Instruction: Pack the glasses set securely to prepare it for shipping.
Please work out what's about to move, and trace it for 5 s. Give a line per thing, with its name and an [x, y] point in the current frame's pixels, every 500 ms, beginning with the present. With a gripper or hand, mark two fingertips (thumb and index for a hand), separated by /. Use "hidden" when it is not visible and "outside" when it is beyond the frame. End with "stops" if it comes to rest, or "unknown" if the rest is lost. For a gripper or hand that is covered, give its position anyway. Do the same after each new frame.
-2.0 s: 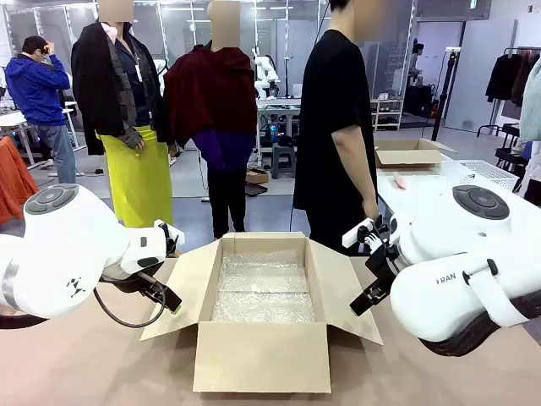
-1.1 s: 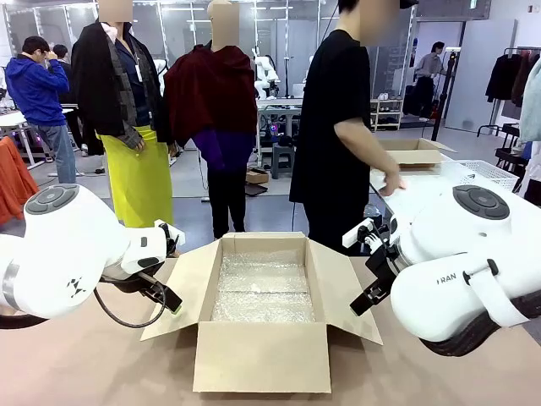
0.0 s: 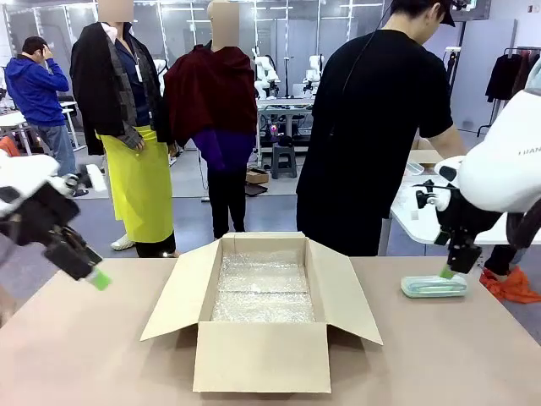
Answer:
green glasses case: [434, 287] [434, 287] [434, 287] [434, 287] [434, 287] [434, 287] [434, 282] [434, 276] [434, 270] [431, 242] [365, 228]
pink glasses case: [413, 168] [408, 160] [406, 152] [402, 150] [398, 148] hidden hidden hidden hidden hidden hidden
human hand on the left: outside [431, 142]/[435, 148] [407, 147]/[410, 153] [403, 142]/[407, 148] [402, 150]/[401, 159] [396, 155]/[397, 163] [393, 157]/[394, 165] [392, 159]/[392, 167] [390, 162]/[389, 168] [395, 167]/[392, 176] outside
human hand on the right: outside [396, 156]/[403, 165] [390, 153]/[397, 158] [384, 151]/[391, 156] [380, 156]/[386, 162] [378, 158]/[383, 164] [376, 155]/[382, 161] [375, 152]/[381, 157] [374, 148]/[380, 153] [378, 151]/[385, 156] outside
robot's left gripper: [104, 284]/[98, 262] [87, 272]/[87, 247] [89, 276]/[88, 251] stops
robot's right gripper: [440, 246]/[446, 276] [446, 248]/[456, 277] [441, 259]/[461, 283] [437, 265]/[452, 287] [428, 268]/[440, 290] [429, 276]/[439, 297] [428, 282]/[436, 299] [429, 283]/[436, 297] [429, 271]/[435, 285] [424, 241]/[431, 253] [359, 227]/[362, 239]

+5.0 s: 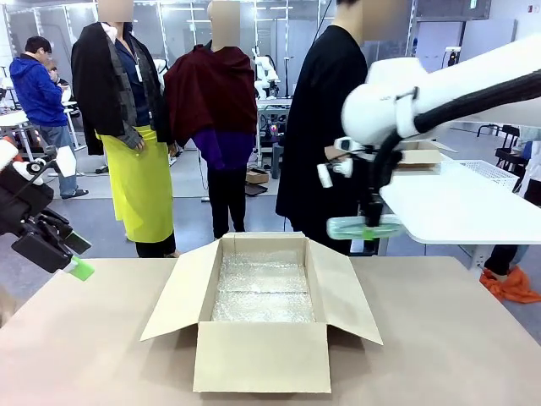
green glasses case: [365, 228] [329, 245] [294, 263] [272, 274] stops
human hand on the left: outside outside outside outside outside outside [403, 239]/[419, 235] [403, 232]/[416, 231] [406, 228]/[416, 229] [411, 230]/[422, 231] [409, 214]/[420, 217]
robot's right gripper: [359, 227]/[362, 239] [289, 238]/[290, 250] [274, 261]/[273, 273] [272, 272]/[270, 287] [271, 266]/[268, 283] [272, 266]/[269, 284] [272, 266]/[269, 284] [273, 262]/[269, 280] [303, 235]/[291, 254] [375, 236]/[353, 253] [457, 263]/[421, 270]

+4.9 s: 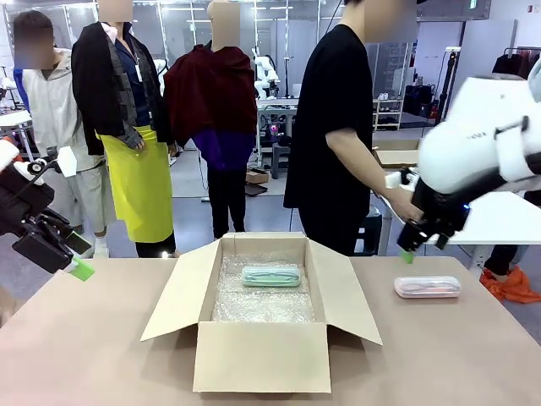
open cardboard box: [407, 154] [407, 154] [407, 154] [407, 154] [407, 154] [407, 154] [407, 154] [407, 154] [407, 154] [405, 156] [406, 167]
clear bubble wrap sheet: [418, 179] [418, 179] [418, 179] [419, 183] [422, 195] [422, 197] [422, 197] [422, 197] [425, 188] [443, 167] [468, 129]
human hand on the left: [407, 221]/[419, 223] [417, 186]/[422, 191] [425, 161]/[424, 168] [430, 176]/[428, 184] [452, 199]/[449, 208] [445, 211]/[453, 213] [440, 209]/[449, 212] [428, 211]/[439, 213] outside [473, 131]/[479, 134] [478, 90]/[483, 90]
human hand on the right: outside outside [387, 142]/[395, 148] [394, 147]/[402, 151] outside outside outside outside outside outside [374, 148]/[378, 153]
robot's right gripper: [443, 253]/[410, 263] [487, 279]/[445, 282] [485, 281]/[443, 284] [486, 278]/[445, 283] [487, 257]/[451, 268] [472, 250]/[438, 259] [463, 247]/[430, 253] [441, 239]/[433, 255] [436, 247]/[446, 266] [426, 267]/[436, 286] [415, 278]/[424, 299]

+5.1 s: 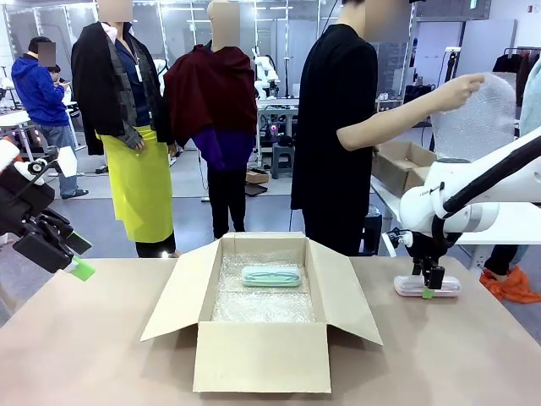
pink glasses case: [428, 287] [428, 287] [427, 283] [429, 270] [419, 238] [364, 230] [300, 245] [282, 267] [270, 291] [272, 308] [272, 308]
open cardboard box: [407, 169] [405, 173] [408, 174] [411, 174] [416, 175] [418, 175] [418, 175] [418, 175] hidden hidden hidden
clear bubble wrap sheet: [473, 121] [462, 121] [456, 117] [440, 113] hidden [423, 162] [423, 166] hidden hidden hidden hidden
human hand on the left: [479, 79]/[484, 79] [465, 79]/[470, 80] [451, 74]/[457, 75] [424, 74]/[430, 72] outside [440, 165]/[451, 162] [436, 164]/[446, 162] outside outside outside outside
human hand on the right: [374, 148]/[378, 153] [378, 162]/[389, 157] [382, 154]/[392, 161] [394, 141]/[399, 153] [384, 146]/[391, 148] outside outside outside outside outside outside
robot's right gripper: [416, 277]/[425, 297] [418, 279]/[426, 297] [418, 283]/[425, 297] [422, 268]/[428, 282] [419, 239]/[421, 250] [360, 229]/[361, 239] [291, 248]/[289, 259] [281, 270]/[278, 282] [267, 293]/[263, 305] [271, 296]/[266, 313] [270, 292]/[264, 310]

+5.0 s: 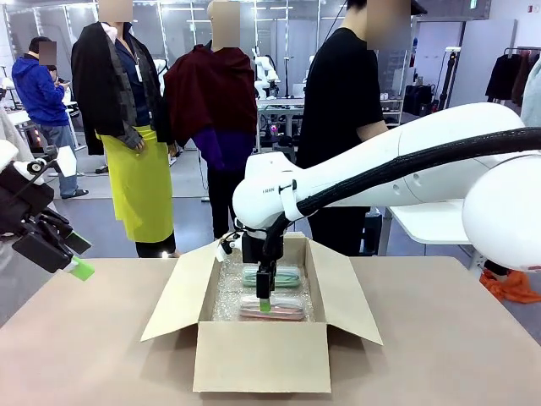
human hand on the left: outside outside outside outside [399, 171]/[410, 170] [375, 178]/[374, 185] [367, 192]/[362, 200] [364, 208]/[356, 215] [365, 222]/[355, 227] [366, 226]/[355, 231] [369, 229]/[358, 235]
robot's left gripper: [89, 275]/[88, 250] [89, 275]/[88, 250] [89, 275]/[88, 250] [92, 268]/[88, 247] [106, 250]/[94, 250] [122, 250]/[106, 263] [132, 259]/[116, 277] [132, 260]/[116, 277] [139, 272]/[124, 291] [160, 285]/[148, 307] [169, 286]/[161, 310]
robot's right gripper: [270, 292]/[264, 310] [270, 294]/[264, 312] [270, 294]/[264, 312] [268, 281]/[261, 297] [286, 240]/[273, 251] [350, 228]/[329, 239] [427, 239]/[395, 245] stops

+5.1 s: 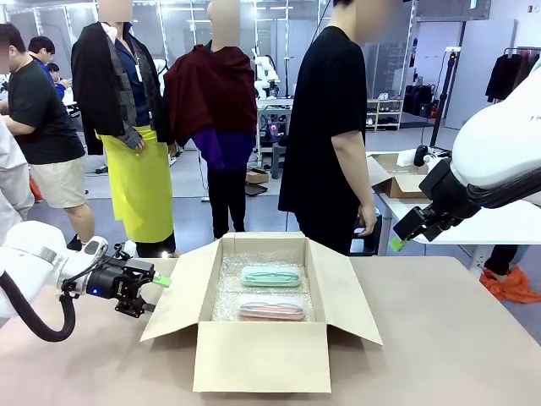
green glasses case: [271, 277] [272, 277] [272, 276] [271, 276] [265, 274] [233, 272] [187, 269] [165, 268] [153, 268] stops
pink glasses case: [272, 308] [274, 308] [274, 307] [273, 306] [267, 305] [233, 302] [183, 299] [159, 298] [146, 298] stops
open cardboard box with bubble lining: [262, 304] [263, 304] [263, 304] [262, 304] [255, 302] [218, 298] [164, 295] [139, 295] [125, 296] stops
open cardboard box: [411, 176] [411, 176] [411, 176] [411, 176] [411, 176] [411, 176] [411, 176] [407, 174] [398, 165] [371, 176] [317, 197]
human hand on the left: [370, 229]/[359, 236] [366, 231]/[355, 238] [367, 230]/[356, 237] [369, 228]/[358, 235] [366, 227]/[355, 232] [366, 215]/[356, 221] [368, 197]/[358, 204] [370, 181]/[365, 189] [360, 170]/[356, 179] [312, 159]/[305, 170] [248, 162]/[237, 176]
human hand on the right: outside outside outside outside outside outside [407, 147]/[418, 146] [398, 151]/[410, 152] [404, 146]/[413, 147] [400, 161]/[409, 163] [378, 194]/[386, 199]
robot's left gripper: [171, 287]/[164, 310] [172, 287]/[171, 304] [169, 287]/[169, 290] [168, 288]/[168, 288] [167, 287]/[167, 288] [123, 280]/[123, 281] [73, 274]/[73, 275] [41, 276]/[41, 276] [24, 260]/[27, 283] [17, 260]/[17, 283] outside

